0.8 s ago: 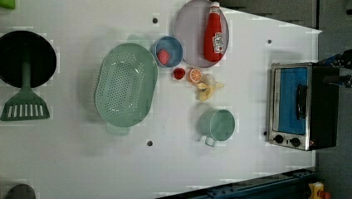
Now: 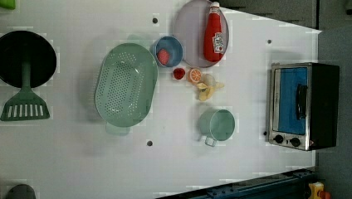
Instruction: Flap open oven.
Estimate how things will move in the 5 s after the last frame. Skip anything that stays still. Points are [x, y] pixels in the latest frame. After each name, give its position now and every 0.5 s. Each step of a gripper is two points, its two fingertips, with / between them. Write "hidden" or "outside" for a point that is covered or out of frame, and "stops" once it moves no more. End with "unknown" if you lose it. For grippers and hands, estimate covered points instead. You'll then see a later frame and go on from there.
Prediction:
blue oven door with black handle: [292, 101] [292, 101] [292, 101] [292, 101] [292, 101] [292, 101] [292, 101] [292, 101] [286, 101] [275, 101] [268, 100]
robot gripper: outside [333, 139]/[333, 136] [342, 131]/[343, 129] [337, 117]/[337, 115] [331, 105]/[331, 103] [321, 105]/[321, 102] [311, 104]/[311, 101] [301, 103]/[301, 101] [287, 102]/[287, 100] [265, 103]/[265, 100] [255, 102]/[255, 99]

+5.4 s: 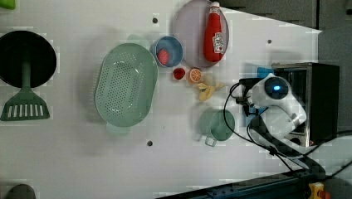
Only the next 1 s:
robot gripper: [247, 102]/[247, 98] [264, 90]/[266, 83] [320, 97]/[320, 89]

